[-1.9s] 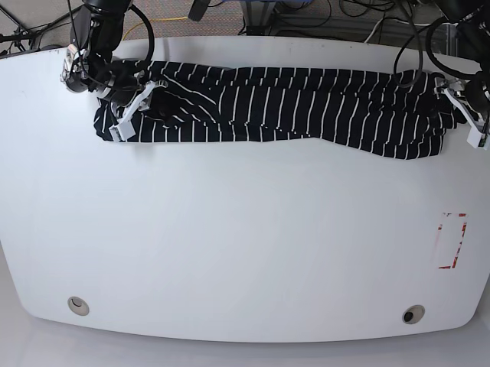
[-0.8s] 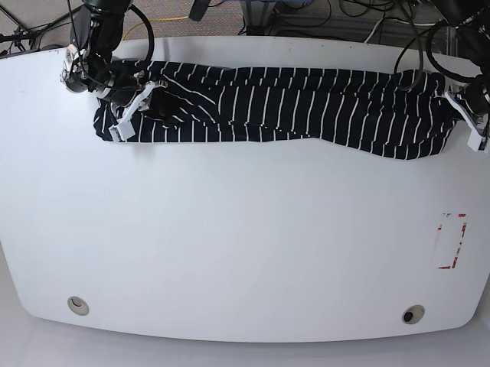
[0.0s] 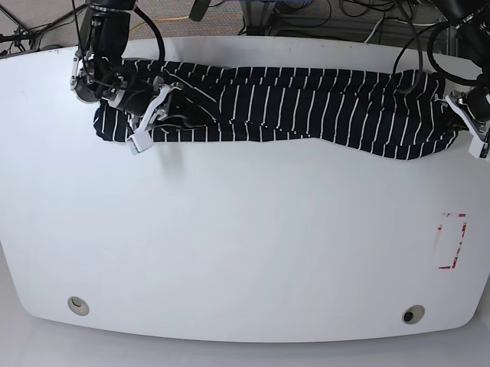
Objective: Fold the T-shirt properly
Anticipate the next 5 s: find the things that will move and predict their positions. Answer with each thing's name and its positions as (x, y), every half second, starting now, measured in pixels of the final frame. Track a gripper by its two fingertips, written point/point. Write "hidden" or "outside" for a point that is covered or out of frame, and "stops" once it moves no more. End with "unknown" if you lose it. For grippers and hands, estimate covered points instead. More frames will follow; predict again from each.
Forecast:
navy white-striped T-shirt: (277, 106) (277, 108) (277, 111) (270, 117) (264, 119) (260, 121) stops
robot's left gripper: (443, 136)/(442, 135) (443, 132)/(442, 132) (441, 133)/(440, 133) (459, 127)/(458, 127) (469, 107)/(468, 107) (480, 115)/(470, 113) (473, 143)/(452, 141) (434, 144)/(416, 143) (424, 140)/(406, 140) (414, 142)/(398, 141) (401, 139)/(399, 139)
robot's right gripper: (198, 127)/(195, 129) (272, 109)/(268, 113) (267, 109)/(263, 112) (256, 119)/(252, 121) (256, 119)/(252, 121) (250, 120)/(246, 122) (249, 119)/(245, 121) (249, 119)/(245, 121) (248, 119)/(244, 121) (248, 120)/(244, 122) (252, 127)/(248, 130)

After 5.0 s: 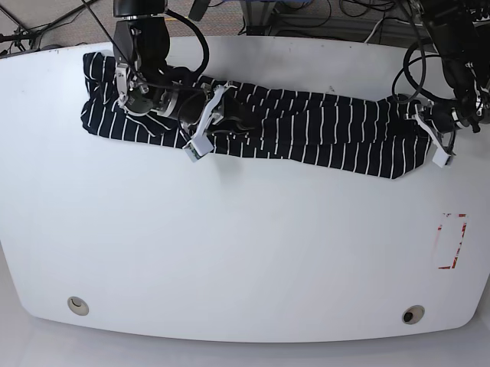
navy white-striped T-shirt: (258, 122) (259, 119) (268, 129) (276, 139) (260, 143) (242, 144) (229, 144) (225, 144) (229, 142) (232, 138) (232, 135)
robot's left gripper: (401, 139)/(399, 139) (405, 138)/(403, 138) (414, 136)/(411, 136) (431, 151)/(428, 150) (392, 168)/(388, 165) (332, 166)/(329, 163) (301, 166)/(298, 163) (288, 167)/(280, 157) (270, 201)/(250, 180) (329, 168)/(310, 149) (387, 161)/(367, 148)
robot's right gripper: (251, 129)/(247, 132) (155, 134)/(151, 135) (133, 114)/(130, 114) (144, 143)/(140, 143) (144, 143)/(140, 143) (144, 143)/(140, 143) (146, 143)/(142, 143) (146, 143)/(142, 143) (146, 144)/(142, 144) (150, 140)/(144, 141) (212, 151)/(183, 171)

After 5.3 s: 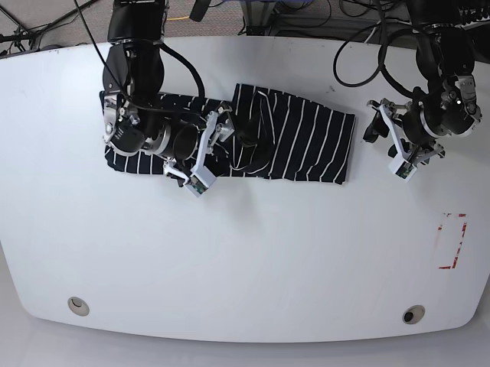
robot's left gripper: (387, 159)/(366, 145) (386, 151)/(366, 138) (386, 148)/(366, 135) (386, 148)/(366, 135) (386, 150)/(365, 137) (386, 150)/(366, 137) (386, 150)/(366, 137) (386, 150)/(366, 137) (361, 165)/(341, 150) (331, 178)/(313, 166) (316, 169)/(298, 158)
robot's right gripper: (253, 148)/(225, 173) (262, 157)/(232, 184) (304, 149)/(278, 178) (293, 145)/(285, 154) (254, 135)/(246, 144) (297, 150)/(289, 159) (301, 165)/(293, 172) (267, 158)/(258, 165) (240, 159)/(230, 166) (263, 160)/(254, 167) (307, 140)/(299, 149)

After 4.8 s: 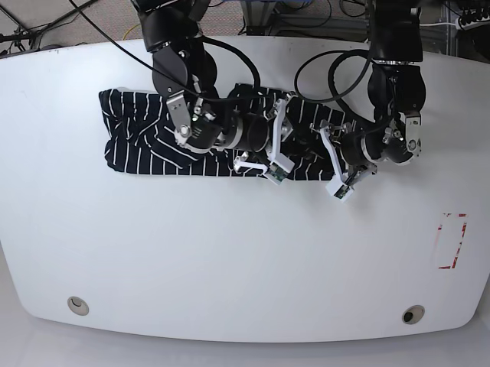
navy white-striped T-shirt: (232, 135) (230, 134) (230, 135) (230, 135) (230, 135) (231, 135) (232, 134) (219, 137) (215, 138) (211, 144) (214, 156)
robot's left gripper: (318, 173)/(299, 161) (314, 171)/(296, 160) (313, 170)/(296, 160) (313, 171)/(295, 161) (313, 171)/(295, 160) (313, 170)/(297, 160) (313, 170)/(297, 160) (318, 180)/(301, 171) (322, 178)/(307, 169) (324, 162)/(309, 157) (316, 165)/(303, 162)
robot's right gripper: (309, 143)/(301, 152) (274, 128)/(266, 136) (228, 133)/(219, 142) (164, 167)/(153, 172) (105, 165)/(84, 157) (133, 152)/(113, 147) (153, 149)/(150, 148) (140, 155)/(138, 155) (136, 155)/(133, 155) (135, 166)/(132, 166) (164, 181)/(161, 182)

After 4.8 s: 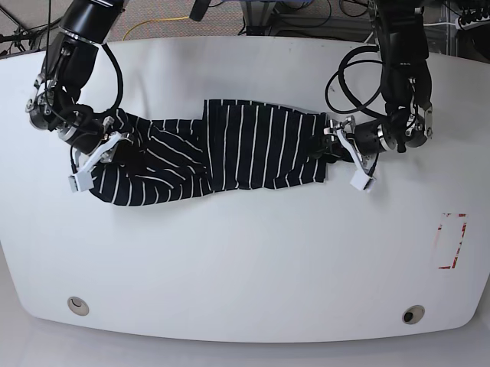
navy white-striped T-shirt: (206, 153) (226, 160) (238, 160) (248, 159) (251, 158) (252, 158) (252, 159) (252, 158) (251, 158) (256, 161) (264, 169)
robot's left gripper: (322, 162)/(308, 158) (309, 165)/(297, 162) (306, 163)/(293, 161) (306, 166)/(293, 163) (307, 171)/(295, 167) (351, 196)/(337, 193) (379, 185)/(366, 183) (347, 189)/(332, 181) (269, 175)/(257, 160) (257, 152)/(245, 135) (298, 180)/(286, 166)
robot's right gripper: (139, 173)/(137, 173) (213, 178)/(210, 179) (259, 184)/(242, 191) (295, 178)/(258, 196) (285, 196)/(248, 217) (258, 183)/(243, 194) (301, 164)/(296, 168) (294, 191)/(288, 195) (210, 209)/(204, 212) (211, 196)/(206, 199) (219, 160)/(214, 163)

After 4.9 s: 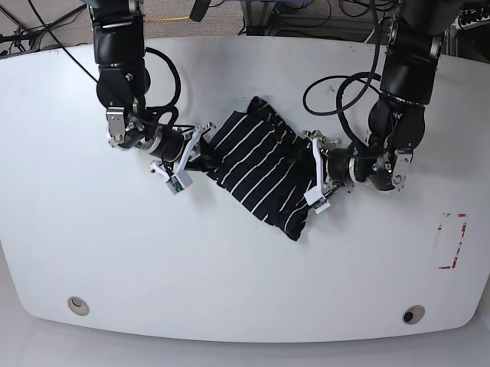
navy white-striped T-shirt: (263, 167) (265, 175) (268, 182) (268, 184) (264, 184) (267, 186) (274, 189) (282, 192) (375, 174) (460, 149) (482, 140)
robot's left gripper: (297, 176)/(285, 163) (286, 216)/(274, 199) (273, 176)/(261, 157) (281, 148)/(269, 131) (286, 161)/(274, 141) (263, 206)/(238, 184) (255, 210)/(224, 195) (287, 200)/(257, 189) (405, 183)/(378, 176) outside/(467, 143) (479, 190)/(455, 179)
robot's right gripper: (216, 171)/(211, 174) (225, 155)/(219, 159) (226, 176)/(220, 180) (231, 181)/(226, 183) (234, 197)/(228, 201) (170, 218)/(164, 220) (119, 209)/(112, 209) (122, 204)/(116, 204) (123, 194)/(117, 194) (124, 182)/(117, 183) (130, 178)/(123, 179)

